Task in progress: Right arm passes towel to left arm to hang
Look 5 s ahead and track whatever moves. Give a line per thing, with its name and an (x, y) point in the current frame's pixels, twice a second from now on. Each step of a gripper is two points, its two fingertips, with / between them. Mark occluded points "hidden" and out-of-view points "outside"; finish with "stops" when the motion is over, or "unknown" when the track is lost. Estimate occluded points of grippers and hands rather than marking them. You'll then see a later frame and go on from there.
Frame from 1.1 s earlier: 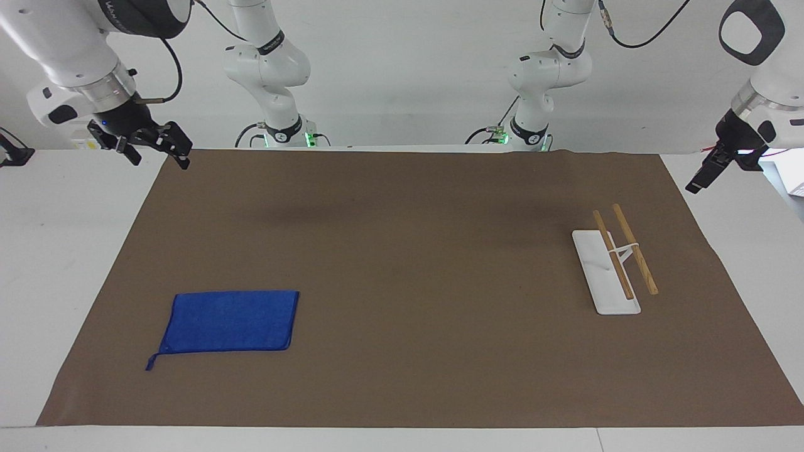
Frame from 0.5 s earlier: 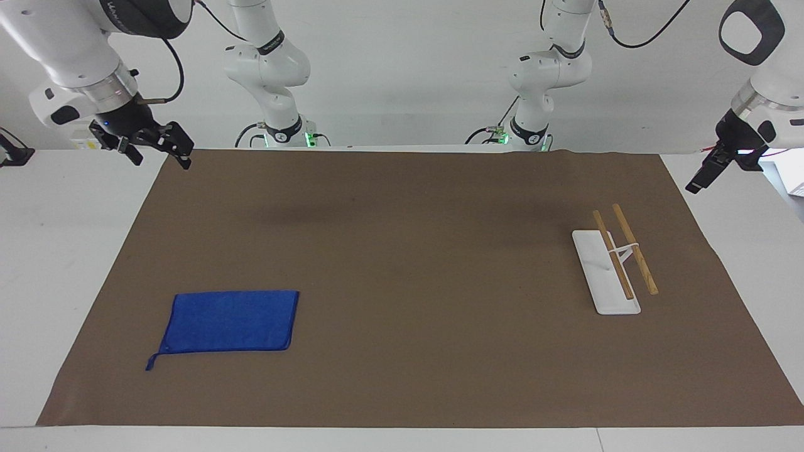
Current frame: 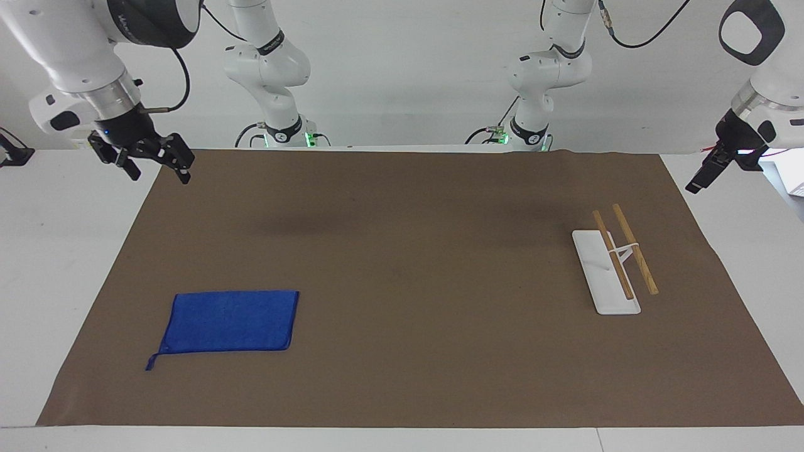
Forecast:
blue towel: (230, 321) (230, 321) (230, 321) (230, 321) (230, 320) (230, 315) (259, 305) (377, 262) (481, 231) (511, 208) (518, 206)
robot's left gripper: (696, 188)/(713, 161) (696, 188)/(713, 161) (696, 188)/(713, 161) (696, 188)/(713, 161) (696, 188)/(713, 161) (696, 188)/(713, 161) (696, 188)/(713, 161) (696, 188)/(713, 161) (653, 194)/(677, 171) (590, 211)/(601, 186) (558, 210)/(566, 185)
robot's right gripper: (138, 175)/(184, 178) (185, 265)/(228, 265) (213, 299)/(250, 297) (220, 299)/(255, 297) (221, 300)/(251, 299) (233, 296)/(239, 296) (253, 279)/(255, 279) (381, 233)/(383, 233) (489, 205)/(490, 206) (519, 185)/(520, 186) (526, 181)/(527, 182)

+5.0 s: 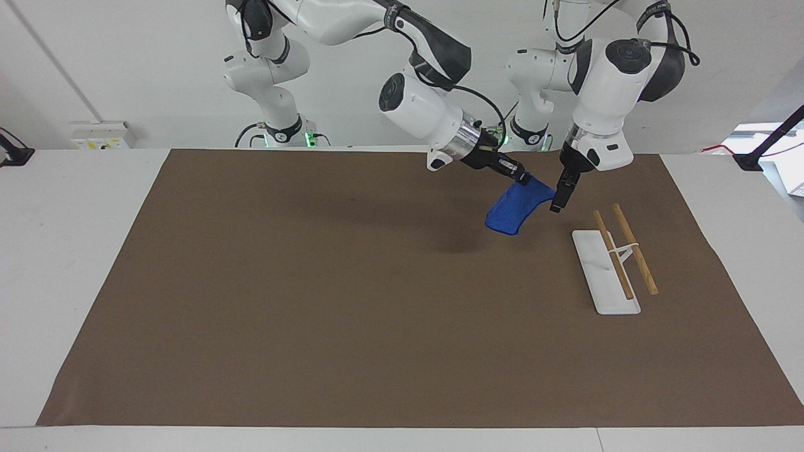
blue towel: (518, 206) (515, 207) (513, 208) (513, 222) (530, 228) (565, 238) (628, 256) (631, 256) (627, 258) (619, 262) (619, 262)
robot's left gripper: (558, 210)/(567, 185) (552, 207)/(558, 191) (550, 199)/(550, 199) (550, 200)/(550, 199) (555, 200)/(555, 200) (612, 210)/(613, 209) (695, 219)/(695, 219) (699, 227)/(700, 226) (686, 230)/(686, 229) (681, 231)/(691, 218) (660, 208)/(685, 188)
robot's right gripper: (526, 181)/(527, 182) (524, 183)/(526, 183) (523, 184)/(524, 184) (511, 191)/(521, 194) (408, 249)/(444, 245) (268, 259)/(311, 255) (157, 176)/(206, 179) (136, 166)/(182, 171) stops

